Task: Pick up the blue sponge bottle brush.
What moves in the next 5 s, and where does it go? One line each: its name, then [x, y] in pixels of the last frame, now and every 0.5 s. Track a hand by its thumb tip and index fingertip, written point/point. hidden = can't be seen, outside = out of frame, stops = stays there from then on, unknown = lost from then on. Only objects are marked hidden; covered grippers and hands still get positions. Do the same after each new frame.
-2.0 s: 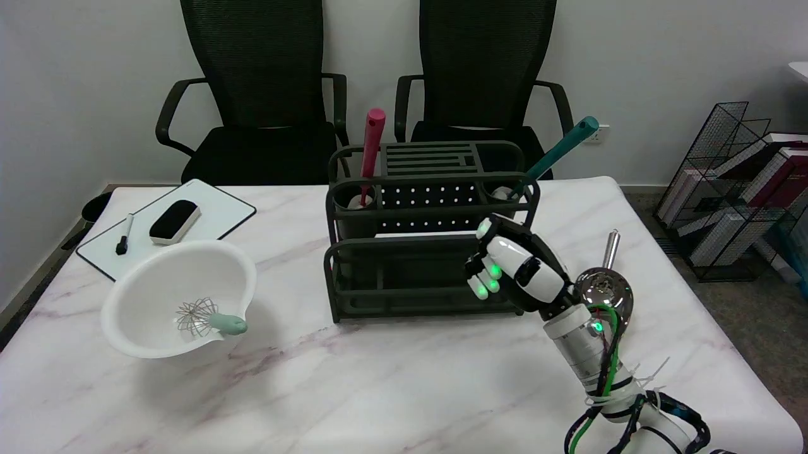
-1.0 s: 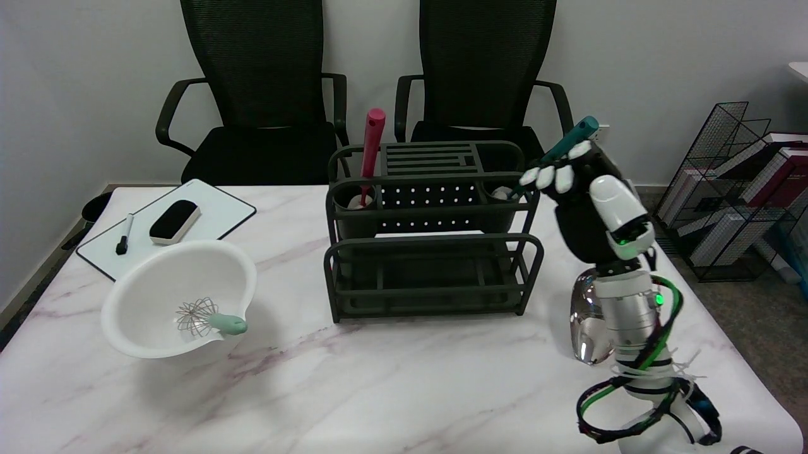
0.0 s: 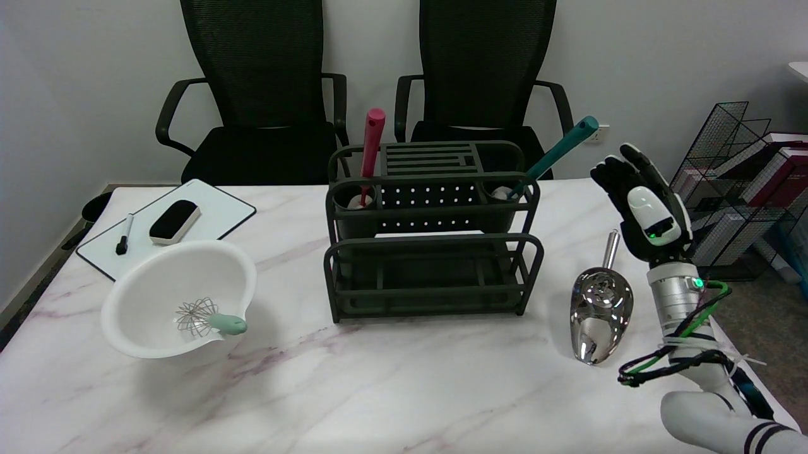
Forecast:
blue sponge bottle brush: [533, 173] [533, 173] [533, 173] [533, 173] [533, 173] [533, 173] [532, 172] [532, 170] [530, 169] [526, 168] [523, 160]
five-fingered robot hand: [635, 193]/[624, 148] [612, 166]/[603, 131] [596, 152]/[586, 114] [583, 143]/[571, 99] [571, 139]/[555, 88] [547, 125]/[538, 82] [533, 115]/[524, 122] [534, 107]/[525, 130] [531, 106]/[523, 130] [529, 102]/[521, 127] [528, 88]/[519, 117]

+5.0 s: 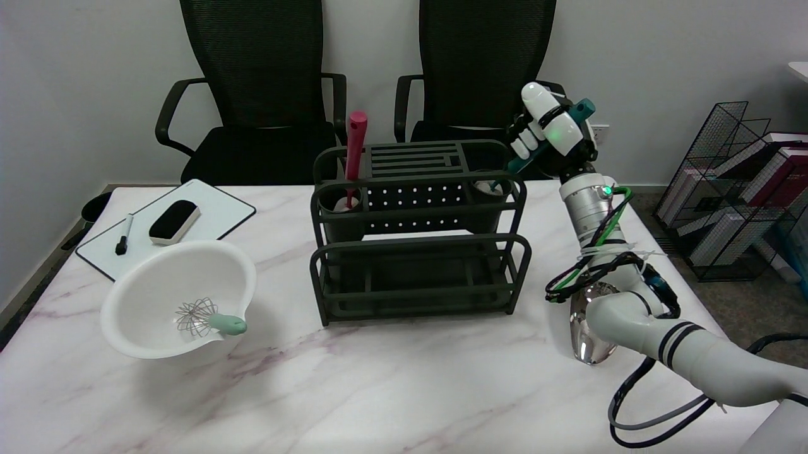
blue sponge bottle brush: [523, 160] [516, 161] [514, 154] [513, 148] [508, 151] [510, 146] [524, 135] [547, 118] [562, 111] [555, 125] [548, 140]
five-fingered robot hand: [528, 88]/[519, 117] [511, 96]/[510, 124] [505, 88]/[505, 117] [499, 81]/[500, 111] [490, 86]/[492, 117] [492, 78]/[494, 110] [512, 66]/[512, 100] [540, 45]/[533, 82] [560, 33]/[546, 72] [562, 44]/[540, 83] [563, 54]/[535, 93]

